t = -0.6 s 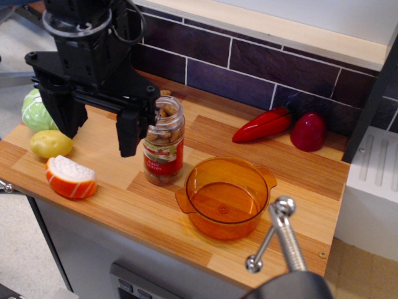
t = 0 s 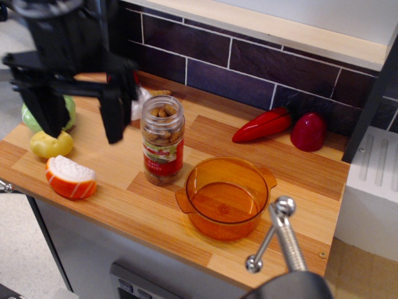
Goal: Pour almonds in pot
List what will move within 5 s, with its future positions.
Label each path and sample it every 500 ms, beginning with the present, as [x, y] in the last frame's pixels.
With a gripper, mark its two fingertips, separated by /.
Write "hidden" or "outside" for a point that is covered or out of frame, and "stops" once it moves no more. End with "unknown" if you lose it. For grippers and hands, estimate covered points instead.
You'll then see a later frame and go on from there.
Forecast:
clear almond jar with red label: [163, 142] [163, 142] [163, 142] [164, 144] [166, 146] [167, 149] [172, 145] [182, 132] [190, 115] [204, 113] [220, 121]
black robot gripper: [55, 136]/[114, 143] [64, 114]/[118, 108] [74, 92]/[122, 74] [90, 98]/[134, 76] [110, 123]/[151, 103] [130, 148]/[168, 130] [145, 157]/[183, 141] [153, 143]/[195, 126] [164, 123]/[206, 108] [178, 115]/[221, 104] [194, 119]/[239, 111]

